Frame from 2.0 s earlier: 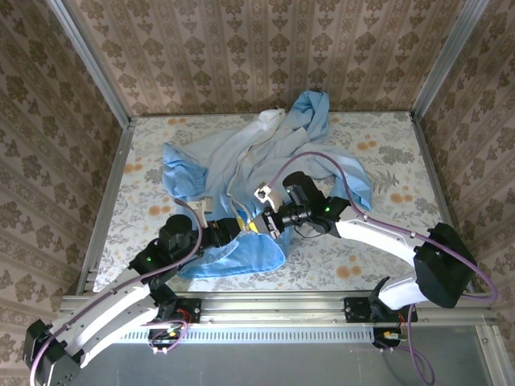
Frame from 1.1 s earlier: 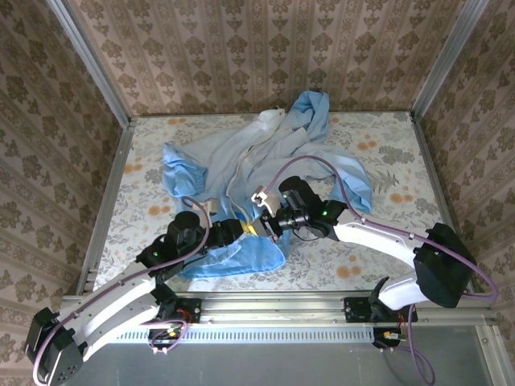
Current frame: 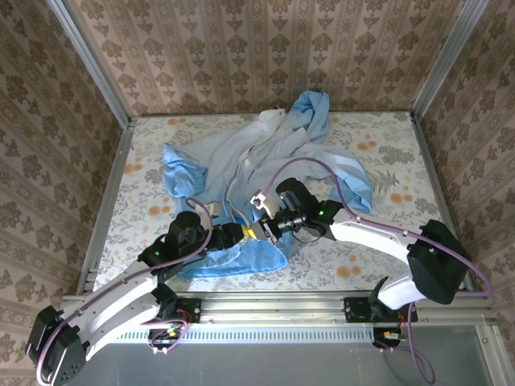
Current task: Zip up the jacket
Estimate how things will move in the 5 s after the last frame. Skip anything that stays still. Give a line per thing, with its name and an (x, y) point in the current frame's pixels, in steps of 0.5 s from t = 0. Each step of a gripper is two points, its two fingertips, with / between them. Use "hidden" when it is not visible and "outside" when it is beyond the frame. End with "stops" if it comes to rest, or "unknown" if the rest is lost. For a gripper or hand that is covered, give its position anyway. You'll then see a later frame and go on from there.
robot's left gripper: (238, 231)/(246, 230) (229, 231)/(236, 229) (235, 236)/(238, 235) (237, 238)/(237, 238) (236, 241)/(236, 241) (237, 239)/(237, 239) (238, 242)/(238, 242) (238, 242)/(238, 242) (236, 243)/(236, 243) stops
robot's right gripper: (250, 231)/(250, 231) (244, 228)/(244, 228) (244, 228)/(244, 228) (242, 228)/(246, 226) (250, 227)/(258, 220) (251, 238)/(254, 230) (244, 253)/(246, 238) (242, 244)/(243, 239) stops

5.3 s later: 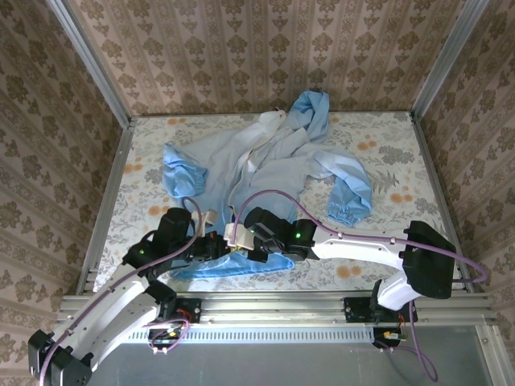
blue and white jacket: (257, 187) (257, 187) (257, 187) (257, 187) (256, 189) (255, 192) (254, 196) stops
robot's left gripper: (234, 248)/(234, 248) (232, 249)/(232, 249) (232, 250)/(232, 250) (230, 250)/(230, 250) (226, 250)/(226, 250) (223, 249)/(223, 249) (218, 265)/(218, 265) (213, 271)/(213, 271) stops
robot's right gripper: (242, 241)/(242, 241) (240, 239)/(240, 239) (244, 230)/(244, 230) (242, 228)/(242, 228) (237, 225)/(237, 225) (234, 223)/(234, 223) (246, 190)/(246, 190) (249, 184)/(249, 184) (243, 196)/(244, 195) (228, 248)/(226, 234) (227, 255)/(223, 242)

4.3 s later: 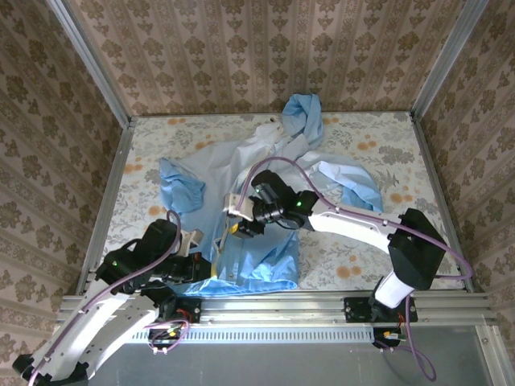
robot's left gripper: (213, 273)/(213, 273) (214, 273)/(214, 273) (214, 273)/(214, 273) (214, 273)/(214, 273) (214, 272)/(214, 272) (212, 268)/(212, 268) (211, 265)/(211, 265) (208, 260)/(208, 260) (207, 258)/(207, 258) (210, 261)/(210, 261) (212, 258)/(212, 258)
robot's right gripper: (230, 229)/(231, 217) (229, 254)/(226, 240) (224, 255)/(221, 247) (222, 257)/(221, 251) (221, 248)/(221, 248) (223, 234)/(223, 234) (220, 227)/(220, 227) (217, 222)/(217, 222) (215, 218)/(215, 218) (224, 217)/(224, 217) (226, 208)/(226, 208)

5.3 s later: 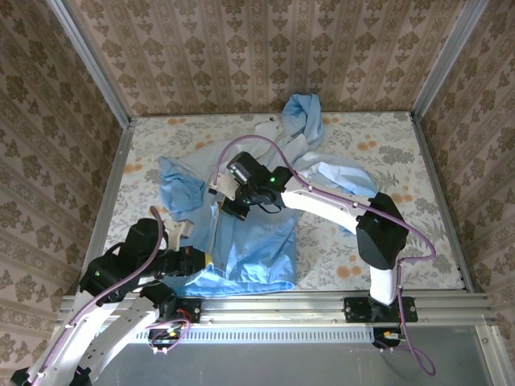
robot's left gripper: (209, 261)/(209, 261) (205, 261)/(205, 261) (204, 260)/(204, 260) (204, 264)/(204, 264) (205, 269)/(205, 269) (201, 269)/(201, 269) (197, 265)/(197, 265) (194, 267)/(194, 267) (189, 268)/(189, 268) (188, 270)/(188, 270) (186, 273)/(186, 273)
robot's right gripper: (225, 205)/(225, 205) (229, 193)/(229, 193) (226, 192)/(226, 192) (234, 196)/(234, 196) (257, 175)/(257, 175) (252, 166)/(252, 166) (252, 162)/(252, 162) (249, 171)/(249, 171) (246, 161)/(246, 161) (253, 148)/(253, 148) (275, 134)/(275, 134)

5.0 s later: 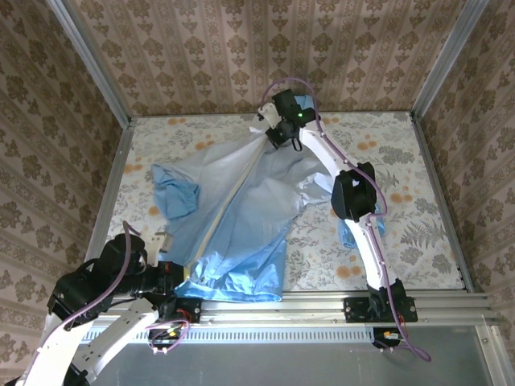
blue and white jacket: (248, 203) (252, 203) (257, 201) (263, 195) stops
robot's left gripper: (186, 273)/(186, 273) (184, 278)/(184, 278) (183, 267)/(183, 267) (175, 229)/(175, 229) (161, 204)/(161, 204) (141, 190)/(155, 184) (129, 182)/(151, 175) (129, 187)/(159, 181) (133, 193)/(163, 188) (150, 200)/(178, 197) (158, 185)/(185, 185)
robot's right gripper: (275, 134)/(275, 134) (292, 120)/(292, 120) (302, 119)/(302, 119) (322, 124)/(322, 124) (327, 127)/(327, 127) (324, 124)/(340, 119) (334, 128)/(352, 123) (348, 157)/(372, 155) (355, 180)/(383, 183) (352, 177)/(379, 181) (347, 179)/(374, 181)

